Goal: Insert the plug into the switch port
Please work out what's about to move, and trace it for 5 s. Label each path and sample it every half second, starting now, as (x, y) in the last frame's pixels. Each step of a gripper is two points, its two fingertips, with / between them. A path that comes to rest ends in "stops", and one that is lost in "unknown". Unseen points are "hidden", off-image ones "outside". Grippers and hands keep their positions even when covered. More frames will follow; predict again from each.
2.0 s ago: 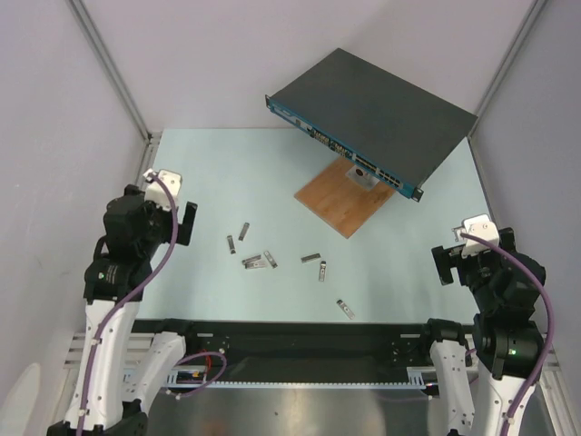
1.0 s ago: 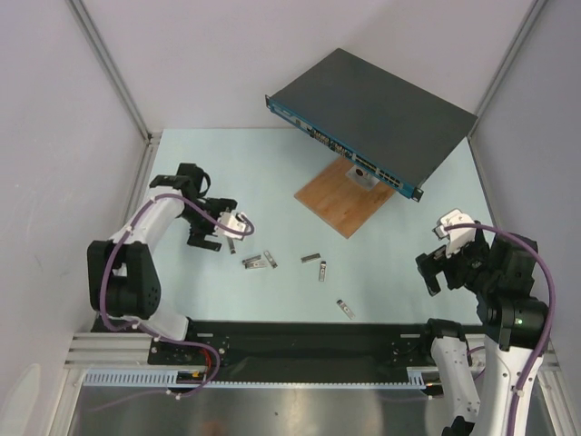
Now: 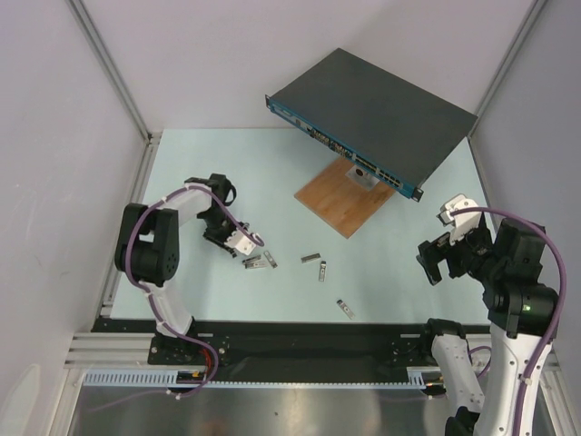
small silver transceiver plug: (231, 244) hidden hidden (251, 230) (262, 241) (283, 259) (291, 270) (290, 272) hidden (300, 228) (299, 240)
robot's left gripper: (229, 240)/(222, 248) (228, 247)/(219, 257) (227, 253)/(226, 255) (235, 238)/(234, 241) (266, 241)/(266, 243) (281, 260)/(280, 262) (285, 278)/(284, 280) (286, 279)/(285, 280) (282, 253)/(281, 265) (246, 194)/(258, 236) (285, 225)/(284, 247)
robot's right gripper: (419, 255)/(453, 234) (419, 253)/(452, 232) (418, 251)/(452, 230) (416, 244)/(449, 219) (406, 223)/(431, 190) (341, 239)/(344, 203) (311, 273)/(301, 250) (300, 277)/(294, 264) (302, 257)/(302, 257) (311, 228)/(311, 228) (310, 240)/(310, 240)

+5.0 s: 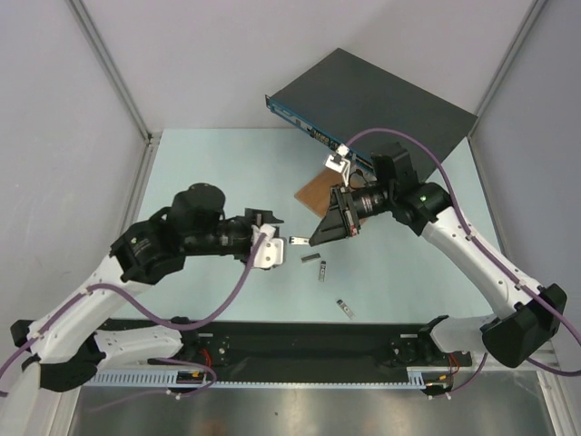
small silver transceiver plug: (300, 241) (297, 235) (295, 235) hidden (332, 206) (347, 187) (331, 171) (333, 172) (347, 168) (351, 164) (351, 163)
robot's left gripper: (283, 223)/(282, 248) (289, 229)/(288, 243) (290, 231)/(290, 236) (294, 245)/(294, 249) (300, 240)/(302, 244) (335, 195)/(337, 198) (314, 176)/(316, 178) (324, 184)/(327, 186) (334, 180)/(336, 183) (340, 173)/(343, 175) (341, 172)/(344, 174)
robot's right gripper: (310, 241)/(310, 241) (307, 235)/(307, 235) (305, 235)/(305, 235) (314, 205)/(322, 200) (373, 163)/(395, 154) (412, 156)/(438, 160) (418, 165)/(442, 170) (434, 172)/(449, 187) (423, 167)/(435, 182) (418, 167)/(428, 182) (416, 167)/(424, 179)

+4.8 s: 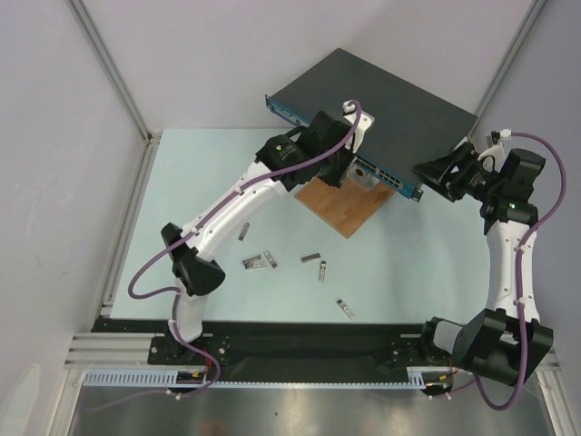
robot's left gripper: (340, 173)/(343, 175) (342, 173)/(345, 175) (342, 173)/(345, 175) (344, 170)/(347, 172) (346, 172)/(349, 175) (348, 173)/(351, 175) (349, 169)/(352, 171) (352, 166)/(355, 169) (355, 160)/(370, 173) (340, 160)/(356, 176) (352, 169)/(352, 169)

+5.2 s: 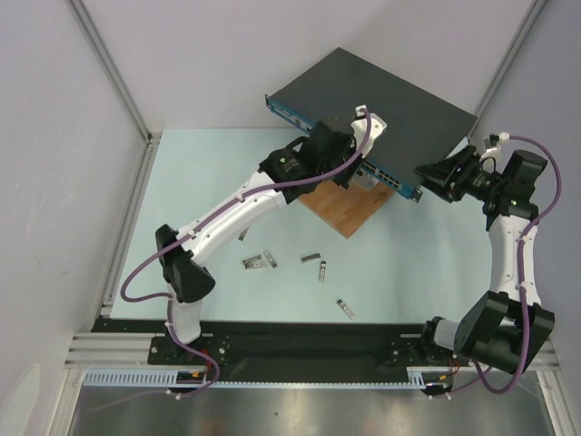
robot's left gripper: (355, 167)/(355, 167) (354, 160)/(354, 160) (355, 159)/(355, 159) (356, 158)/(356, 158) (334, 163)/(343, 172) (310, 246)/(308, 272) (350, 286)/(338, 305) (349, 297)/(341, 308) (344, 302)/(340, 307) (337, 296)/(335, 299) (337, 221)/(338, 225)
robot's right gripper: (416, 169)/(420, 180) (416, 170)/(419, 181) (416, 170)/(419, 180) (416, 169)/(419, 180) (419, 167)/(422, 180) (435, 164)/(446, 176) (447, 172)/(461, 184) (444, 179)/(459, 189) (444, 179)/(459, 189) (445, 175)/(459, 185) (431, 163)/(448, 168)

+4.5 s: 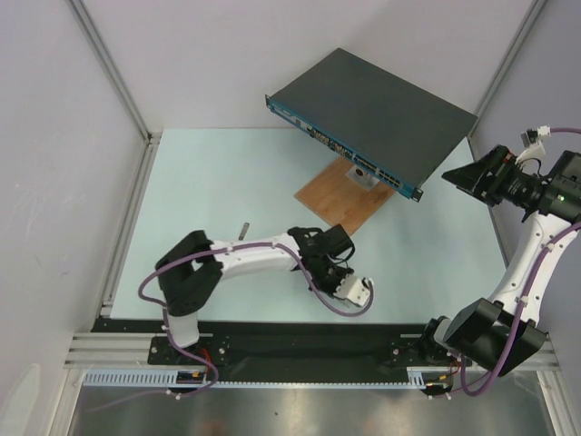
small silver transceiver plug: hidden hidden (348, 183) (358, 172) (361, 171) (362, 172) (364, 175) (366, 181) (357, 171) stops
robot's left gripper: (335, 294)/(334, 296) (338, 216)/(339, 220) (337, 189)/(339, 192) (349, 178)/(351, 181) (354, 180)/(356, 183) (353, 179)/(360, 187) (357, 181)/(359, 184) (355, 191)/(358, 194) (346, 182)/(350, 184) (345, 179)/(348, 181) (348, 176)/(352, 178)
robot's right gripper: (445, 174)/(459, 185) (429, 163)/(446, 167) (389, 163)/(398, 166) (365, 169)/(371, 170) (364, 168)/(364, 168) (363, 171)/(363, 171) (365, 169)/(365, 169) (377, 151)/(382, 159) (431, 155)/(450, 166) (421, 169)/(432, 184) (412, 169)/(419, 181)

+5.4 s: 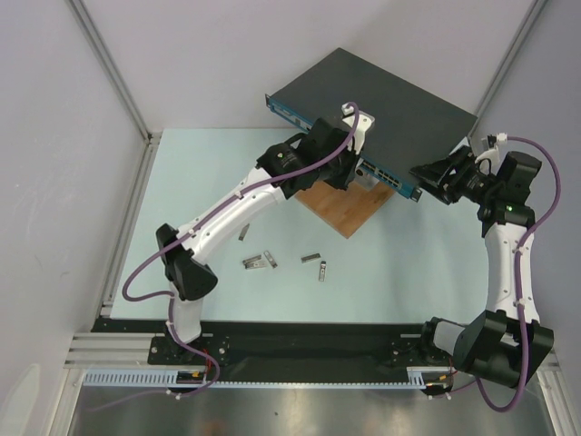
robot's left gripper: (348, 174)/(351, 176) (348, 174)/(351, 176) (348, 173)/(352, 175) (352, 169)/(355, 170) (354, 168)/(358, 170) (354, 163)/(364, 168) (333, 174)/(343, 182) (348, 173)/(349, 173) (357, 162)/(357, 162) stops

